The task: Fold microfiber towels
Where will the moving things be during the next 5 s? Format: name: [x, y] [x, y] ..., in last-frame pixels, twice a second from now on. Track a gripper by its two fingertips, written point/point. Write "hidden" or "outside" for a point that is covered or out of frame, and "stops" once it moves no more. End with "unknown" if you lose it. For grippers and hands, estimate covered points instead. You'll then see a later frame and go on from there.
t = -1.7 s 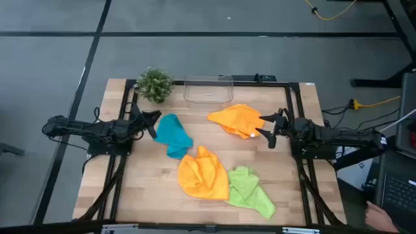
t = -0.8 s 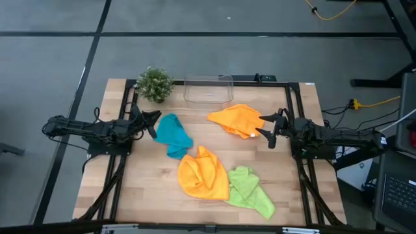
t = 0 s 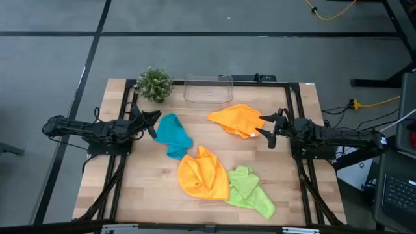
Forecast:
orange microfiber towel: [239, 120] [239, 120] [239, 120] [239, 120] [239, 120] [239, 120] [239, 120] [239, 120] [238, 120] [234, 120] [229, 124]
robot's left gripper: [161, 112]/[162, 113] [161, 112]/[162, 113] [161, 112]/[162, 113] [160, 110]/[161, 111] [160, 108]/[161, 109] [160, 108]/[161, 109] [160, 108]/[161, 109] [160, 109]/[161, 109] [160, 109]/[161, 109] [162, 110]/[162, 111] [192, 114]/[193, 116]
robot's right gripper: [256, 128]/[259, 118] [256, 128]/[259, 118] [256, 128]/[259, 119] [260, 130]/[257, 126] [259, 132]/[257, 122] [257, 140]/[260, 130] [258, 142]/[259, 130] [256, 137]/[258, 127] [258, 137]/[258, 137] [247, 129]/[247, 128] [243, 130]/[243, 130]

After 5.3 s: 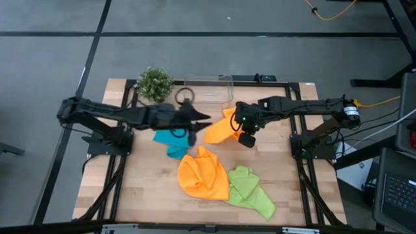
orange microfiber towel: [226, 127] [227, 127] [230, 128] [231, 128] [233, 129] [233, 129] [233, 129] [231, 123] [229, 115] stops
robot's left gripper: [212, 119]/[213, 125] [225, 129]/[227, 135] [226, 126]/[228, 132] [222, 127]/[224, 133] [215, 129]/[217, 134] [212, 130]/[214, 135] [209, 131]/[210, 134] [206, 125]/[206, 125] [208, 102]/[208, 102] [211, 96]/[211, 96] [212, 102]/[212, 102]
robot's right gripper: [243, 131]/[243, 130] [238, 128]/[238, 128] [233, 123]/[234, 123] [231, 119]/[231, 119] [245, 109]/[245, 109] [246, 109]/[246, 109] [246, 109]/[246, 109] [259, 109]/[259, 109] [266, 107]/[266, 107] [268, 100]/[268, 100] [269, 109]/[269, 109]

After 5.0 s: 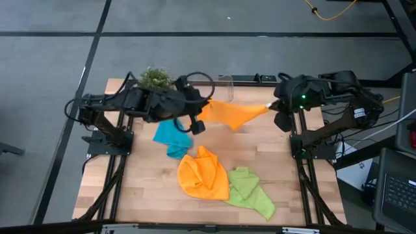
orange microfiber towel: [231, 113] [229, 128] [227, 143] [223, 126] [235, 120] [226, 165] [225, 157] [225, 141] [227, 134] [225, 134] [224, 138]
robot's left gripper: [212, 102]/[212, 102] [215, 124]/[215, 124] [210, 110]/[210, 110] [204, 97]/[204, 97] [208, 119]/[208, 119] [202, 142]/[202, 142] [199, 124]/[199, 124] [200, 105]/[200, 105] [199, 101]/[199, 101] [200, 103]/[200, 103] [201, 117]/[201, 117]
robot's right gripper: [269, 109]/[269, 109] [270, 138]/[270, 138] [262, 117]/[262, 117] [258, 99]/[258, 99] [261, 120]/[261, 120] [265, 150]/[265, 149] [251, 125]/[251, 125] [259, 104]/[259, 104] [258, 100]/[258, 99] [258, 104]/[258, 104] [254, 119]/[254, 119]

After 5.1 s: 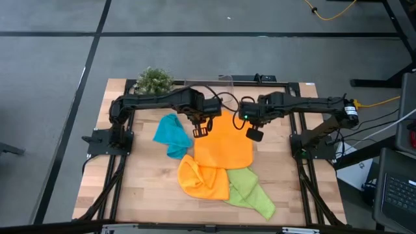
orange microfiber towel: [224, 138] [224, 144] [224, 149] stops
robot's left gripper: [201, 119]/[201, 119] [197, 128]/[197, 128] [198, 142]/[198, 142] [200, 154]/[200, 154] [199, 159]/[199, 159] [196, 161]/[196, 161] [196, 162]/[197, 165] [200, 146]/[201, 151] [210, 127]/[212, 132] [212, 122]/[214, 126] [211, 120]/[214, 125]
robot's right gripper: [253, 121]/[253, 121] [257, 132]/[257, 132] [257, 146]/[257, 146] [253, 155]/[253, 155] [255, 160]/[255, 160] [253, 161]/[253, 161] [253, 167]/[253, 163] [260, 165]/[260, 158] [260, 147]/[264, 143] [247, 146]/[250, 143] [258, 136]/[261, 133]

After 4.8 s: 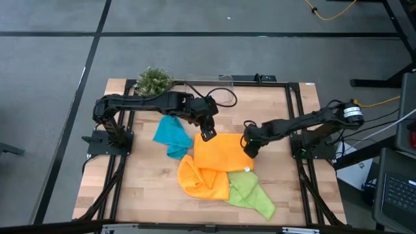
orange microfiber towel: [224, 152] [224, 152] [224, 152] [224, 152] [237, 136] [240, 133] [242, 131] [247, 128] [252, 122] stops
robot's right gripper: [252, 144]/[254, 141] [256, 133]/[259, 129] [243, 142]/[245, 139] [247, 145]/[249, 142] [258, 125]/[259, 121] [255, 113]/[258, 109] [257, 132]/[260, 130] [263, 131]/[267, 129] [263, 115]/[267, 112] [238, 120]/[240, 118] [235, 143]/[236, 140]

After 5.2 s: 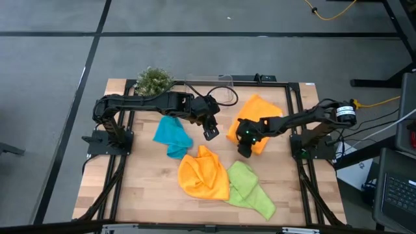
orange microfiber towel: [255, 124] [258, 127] [259, 127] [259, 127] [259, 127] [259, 127] [259, 127] [259, 127] [259, 127] [256, 131] [248, 140]
robot's left gripper: [215, 120]/[217, 124] [217, 123]/[219, 128] [237, 133]/[238, 138] [241, 140]/[241, 148] [240, 144]/[239, 152] [239, 146]/[237, 153] [237, 147]/[235, 154] [237, 146]/[235, 153] [237, 146]/[237, 148] [232, 146]/[232, 146] [223, 147]/[223, 147]
robot's right gripper: [239, 148]/[241, 144] [247, 152]/[248, 148] [272, 138]/[274, 135] [276, 142]/[277, 138] [269, 156]/[274, 148] [267, 157]/[271, 151] [267, 159]/[269, 151] [266, 155]/[268, 147] [267, 154]/[268, 151] [262, 158]/[262, 158] [250, 163]/[250, 163]

